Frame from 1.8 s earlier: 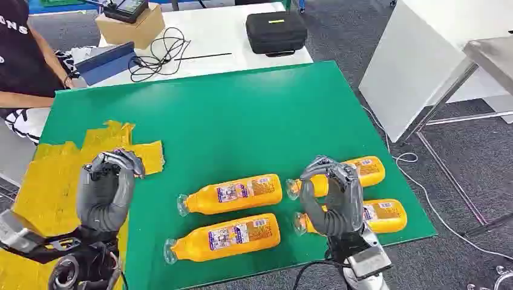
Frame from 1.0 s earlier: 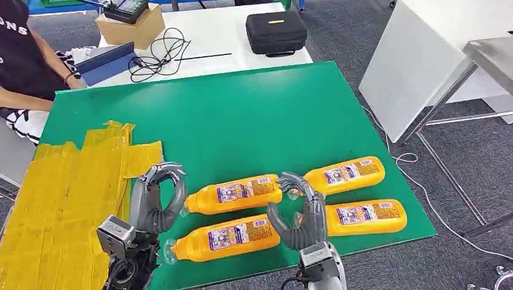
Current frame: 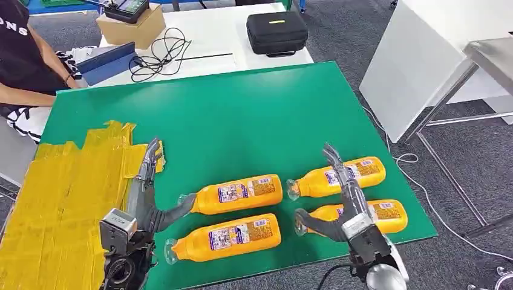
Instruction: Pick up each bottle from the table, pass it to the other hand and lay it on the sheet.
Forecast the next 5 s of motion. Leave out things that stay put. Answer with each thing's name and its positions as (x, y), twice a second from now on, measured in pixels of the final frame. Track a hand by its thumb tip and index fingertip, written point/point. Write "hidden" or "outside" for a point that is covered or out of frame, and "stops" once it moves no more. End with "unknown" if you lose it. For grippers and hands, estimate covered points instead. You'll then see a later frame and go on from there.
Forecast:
orange juice bottle: (354, 218) (354, 218) (354, 218) (354, 218) (354, 218) (353, 217) (350, 216) (348, 215) (343, 215) (331, 211) (326, 196)
orange juice bottle: (226, 238) (226, 238) (226, 238) (226, 238) (226, 238) (226, 238) (226, 238) (226, 238) (225, 238) (220, 240) (216, 241)
left robot hand: (195, 195)/(157, 139) (192, 195)/(158, 141) (189, 194)/(156, 142) (187, 193)/(155, 142) (187, 192)/(155, 143) (188, 191)/(157, 143) (191, 190)/(160, 142) (191, 190)/(161, 142) (192, 190)/(161, 143) (192, 191)/(161, 145) (193, 193)/(163, 148)
right robot hand: (297, 211)/(325, 145) (358, 228)/(358, 163) (368, 232)/(367, 175) (377, 236)/(376, 187) (379, 237)/(378, 196) (375, 234)/(371, 197) (371, 231)/(367, 193) (368, 229)/(366, 195) (364, 230)/(363, 197) (356, 229)/(351, 195) (350, 219)/(348, 186)
human hand on the left: outside outside outside outside (78, 73)/(87, 79) (76, 65)/(81, 61) (84, 62)/(98, 54) (83, 62)/(93, 53) (83, 61)/(91, 52) (85, 60)/(97, 51) (85, 60)/(98, 52)

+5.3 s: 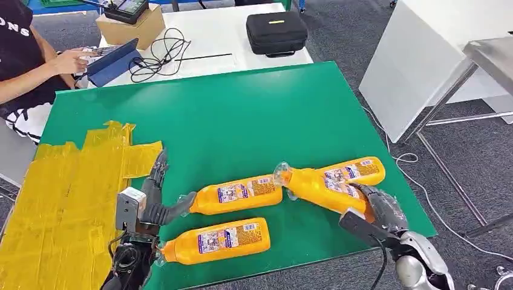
orange juice bottle: (327, 191) (333, 148) (320, 125) (269, 127) (237, 142) (224, 152) (223, 153) (226, 152) (232, 147) (230, 146) (259, 136)
left robot hand: (195, 193)/(165, 149) (214, 188)/(193, 132) (231, 188)/(223, 117) (241, 177)/(238, 104) (239, 174)/(225, 104) (231, 172)/(213, 106) (229, 174)/(217, 103) (227, 174)/(218, 98) (224, 174)/(203, 99) (222, 174)/(199, 97) (229, 177)/(208, 102)
right robot hand: (347, 215)/(350, 184) (320, 179)/(353, 152) (294, 156)/(334, 143) (252, 161)/(289, 139) (227, 185)/(260, 154) (211, 192)/(247, 163) (218, 197)/(250, 163) (228, 195)/(253, 155) (241, 180)/(258, 131) (246, 177)/(263, 127) (268, 167)/(292, 123)
human hand on the left: (85, 61)/(97, 54) (84, 59)/(95, 50) (82, 73)/(89, 76) outside outside (83, 50)/(90, 42) (97, 56)/(115, 47) (97, 56)/(115, 48) (98, 55)/(115, 47) (96, 55)/(110, 49) (97, 55)/(114, 47)

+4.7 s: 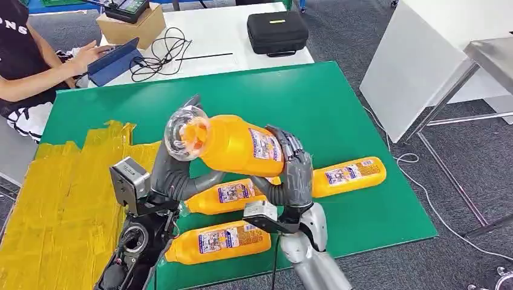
orange juice bottle: (232, 146) (277, 130) (277, 127) (228, 140) (211, 146) (207, 149) (203, 150) (203, 154) (195, 150) (175, 139) (153, 122)
left robot hand: (224, 172)/(199, 96) (232, 179)/(215, 106) (237, 191)/(232, 116) (235, 176)/(227, 105) (233, 173)/(223, 104) (230, 174)/(218, 106) (225, 171)/(212, 105) (225, 175)/(202, 131) (220, 170)/(196, 129) (203, 159)/(176, 119) (180, 142)/(136, 99)
right robot hand: (251, 176)/(268, 127) (280, 161)/(308, 120) (278, 159)/(306, 118) (239, 178)/(255, 130) (223, 187)/(234, 138) (218, 191)/(230, 144) (213, 190)/(226, 147) (214, 195)/(225, 152) (216, 197)/(233, 141) (229, 191)/(259, 125) (255, 182)/(298, 118)

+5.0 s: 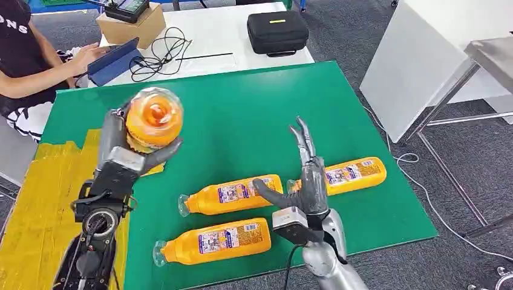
orange juice bottle: (153, 122) (115, 103) (91, 124) (96, 154) (107, 168) (111, 178) (117, 178) (119, 178) (117, 174) (114, 169) (111, 164)
left robot hand: (180, 142)/(136, 99) (132, 122)/(117, 80) (98, 142)/(104, 102) (100, 172)/(106, 133) (114, 185)/(115, 145) (124, 193)/(123, 154) (126, 195)/(134, 156) (129, 194)/(143, 155) (144, 192)/(155, 146) (162, 190)/(168, 135) (180, 187)/(182, 123)
right robot hand: (255, 182)/(298, 118) (273, 173)/(325, 114) (285, 169)/(340, 112) (289, 170)/(343, 115) (290, 171)/(343, 116) (290, 171)/(341, 117) (288, 171)/(336, 116) (287, 171)/(335, 115) (296, 174)/(332, 120) (307, 178)/(328, 126) (317, 183)/(324, 132)
human hand on the left: (96, 55)/(110, 48) (96, 55)/(110, 49) (97, 55)/(112, 48) (97, 55)/(111, 49) (96, 55)/(110, 49) (96, 55)/(111, 49) (96, 55)/(110, 49) (94, 57)/(106, 51) (90, 83)/(97, 85) (87, 114)/(86, 128) (83, 145)/(76, 171)
human hand on the right: (76, 82)/(79, 89) (76, 82)/(79, 89) (76, 82)/(79, 89) (78, 81)/(81, 88) (81, 80)/(83, 88) (83, 79)/(85, 87) (83, 79)/(85, 87) (83, 79)/(85, 87) (83, 72)/(87, 76) (83, 64)/(90, 63) (83, 55)/(93, 50)

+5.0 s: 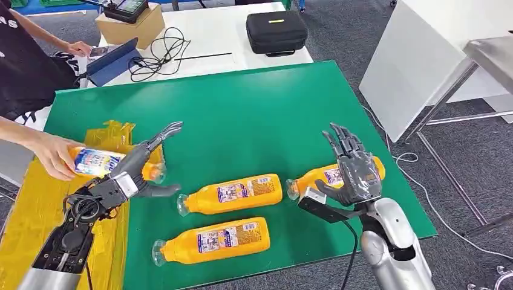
orange juice bottle: (111, 164) (84, 107) (86, 84) (95, 85) stops
left robot hand: (180, 187)/(182, 123) (162, 202)/(159, 121) (153, 188)/(146, 112) (154, 171)/(146, 106) (154, 166)/(146, 103) (154, 165)/(145, 106) (156, 166)/(148, 110) (153, 164)/(147, 110) (155, 163)/(150, 111) stops
right robot hand: (317, 183)/(324, 132) (336, 173)/(339, 133) (354, 166)/(356, 131) (362, 166)/(363, 131) (360, 176)/(360, 144) (349, 179)/(351, 143) (345, 183)/(348, 145) (351, 184)/(355, 149) (346, 184)/(349, 150) (335, 184)/(337, 151) (332, 186)/(332, 153)
human hand on the left: (83, 145)/(76, 171) (83, 110)/(98, 129) (84, 93)/(100, 114) (91, 71)/(102, 77) (96, 55)/(109, 49) (96, 54)/(109, 49) (96, 54)/(108, 50) (96, 54)/(109, 49) (96, 54)/(108, 50) (98, 54)/(113, 49) (98, 54)/(113, 48)

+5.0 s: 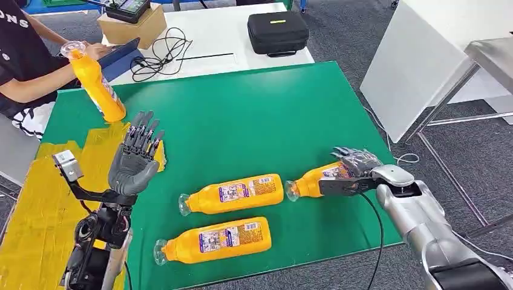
orange juice bottle: (336, 177) (337, 174) (337, 171) (339, 168) (332, 130) (317, 122) (301, 123) (250, 131) (228, 136) (209, 142) (216, 141)
left robot hand: (157, 163)/(152, 112) (157, 163)/(152, 113) (157, 163)/(152, 115) (158, 162)/(153, 116) (164, 162)/(158, 119) (182, 161)/(178, 114) (203, 159)/(201, 107) (211, 161)/(207, 106) (211, 161)/(197, 103) (212, 164)/(192, 111) (217, 165)/(199, 104)
right robot hand: (332, 186)/(332, 153) (334, 184)/(337, 153) (336, 183)/(342, 154) (336, 181)/(344, 152) (336, 152)/(352, 118) (312, 146)/(339, 119) (283, 148)/(321, 131) (241, 159)/(271, 131) (224, 165)/(249, 132) (210, 173)/(231, 137) (211, 176)/(236, 141)
human hand on the left: (98, 54)/(113, 48) (97, 54)/(112, 48) (97, 54)/(111, 49) (98, 54)/(113, 49) (97, 54)/(111, 49) (91, 55)/(103, 48) (83, 55)/(95, 47) (80, 72)/(88, 76) (81, 62)/(92, 54) (79, 59)/(90, 56) outside

